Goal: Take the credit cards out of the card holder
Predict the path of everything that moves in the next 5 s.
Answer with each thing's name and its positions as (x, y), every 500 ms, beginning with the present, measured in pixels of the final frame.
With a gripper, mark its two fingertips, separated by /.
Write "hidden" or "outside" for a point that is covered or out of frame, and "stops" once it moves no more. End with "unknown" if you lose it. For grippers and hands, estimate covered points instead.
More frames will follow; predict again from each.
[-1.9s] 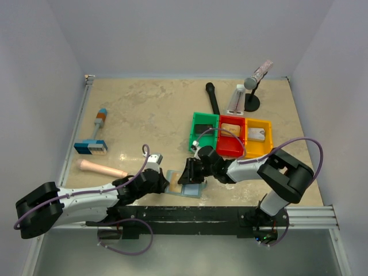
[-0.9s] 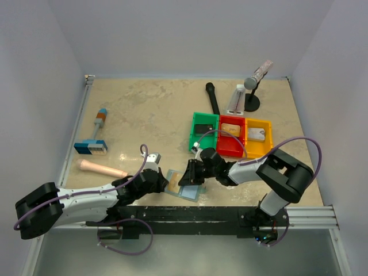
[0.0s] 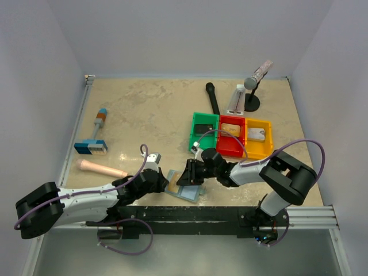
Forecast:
gold credit card: (175, 182) (176, 181) (175, 181) (176, 181) (177, 182) (179, 182) (181, 182) (182, 181) (186, 179) (187, 177) (186, 175)
robot's left gripper: (169, 182)/(169, 182) (169, 183)/(169, 183) (170, 184)/(170, 184) (170, 184)/(170, 184) (170, 184)/(170, 184) (170, 184)/(170, 184) (170, 184)/(170, 184) (170, 184)/(170, 184) (167, 184)/(167, 184) (162, 178)/(172, 179) (174, 176)/(179, 179)
robot's right gripper: (177, 184)/(180, 184) (176, 180)/(180, 181) (174, 178)/(177, 179) (172, 178)/(175, 179) (172, 182)/(176, 182) (175, 183)/(179, 184) (179, 182)/(180, 183) (181, 182)/(182, 182) (185, 180)/(185, 180) (190, 175)/(190, 175) (186, 177)/(186, 177)

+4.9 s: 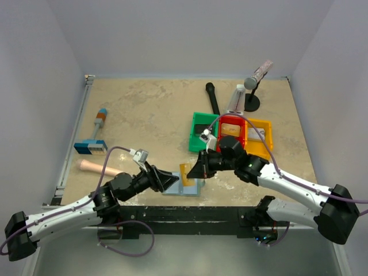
gold credit card: (187, 175) (184, 175) (182, 176) (182, 178) (184, 182) (186, 186) (187, 190) (187, 192) (187, 194) (189, 192) (195, 178)
robot's left gripper: (172, 174)/(178, 177) (178, 178)/(182, 181) (180, 179)/(180, 179) (179, 178)/(181, 181) (180, 178)/(180, 179) (179, 179)/(179, 179) (188, 189)/(188, 189) (185, 196)/(185, 196) (186, 197)/(186, 197) (188, 194)/(188, 194) (188, 189)/(188, 194)
robot's right gripper: (187, 176)/(187, 176) (183, 176)/(183, 176) (183, 177)/(183, 177) (182, 179)/(182, 179) (181, 182)/(181, 182) (185, 187)/(187, 184) (203, 190)/(207, 182) (200, 188)/(203, 181) (196, 186)/(198, 181) (194, 189)/(196, 185) (196, 187)/(196, 187)

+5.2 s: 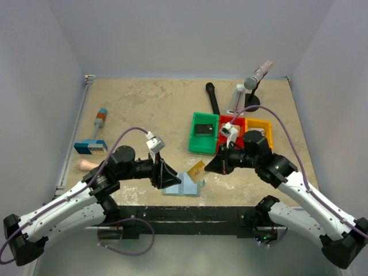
gold credit card: (198, 171) (224, 145) (232, 131) (232, 126) (232, 124) (231, 124) (231, 125) (230, 126) (230, 129) stops
robot's left gripper: (177, 174)/(181, 181) (164, 171)/(169, 174) (165, 173)/(171, 175) (167, 174)/(172, 176) (170, 175)/(175, 177) (171, 175)/(176, 177) stops
robot's right gripper: (205, 168)/(205, 168) (232, 140)/(232, 140) (237, 130)/(237, 130) (237, 123)/(237, 123) (236, 123)/(236, 123) (236, 123)/(236, 123) (236, 124)/(236, 124) (237, 124)/(238, 125) (237, 123)/(240, 125) (239, 122)/(240, 123) (232, 135)/(232, 135)

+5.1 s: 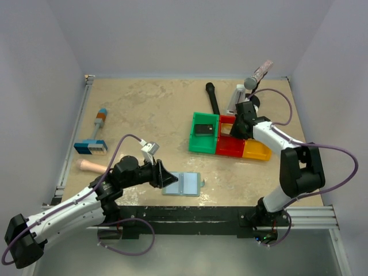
robot's left gripper: (173, 176)/(178, 178) (174, 177)/(178, 179) (173, 176)/(178, 179) (168, 175)/(174, 177) (162, 181)/(168, 181) (159, 184)/(166, 184) (160, 185)/(167, 184) (163, 187)/(170, 187) (164, 182)/(171, 182) (167, 185)/(174, 185) (167, 185)/(174, 185)
robot's right gripper: (233, 136)/(233, 136) (237, 135)/(237, 135) (234, 136)/(234, 136) (223, 150)/(225, 150) (200, 173)/(210, 170) (201, 180)/(207, 179) (204, 181)/(204, 181) stops

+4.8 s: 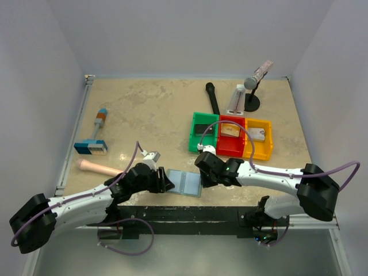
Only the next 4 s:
robot's left gripper: (167, 185)/(174, 185) (169, 187)/(176, 187) (174, 187)/(180, 188) (182, 185)/(188, 187) (172, 177)/(179, 178) (170, 176)/(177, 177) (176, 179)/(178, 179) (173, 183)/(174, 183) (173, 184)/(173, 184)
robot's right gripper: (202, 183)/(202, 183) (202, 183)/(202, 183) (202, 183)/(202, 183) (202, 183)/(202, 183) (204, 183)/(204, 183) (201, 177)/(206, 176) (186, 184)/(186, 184) stops

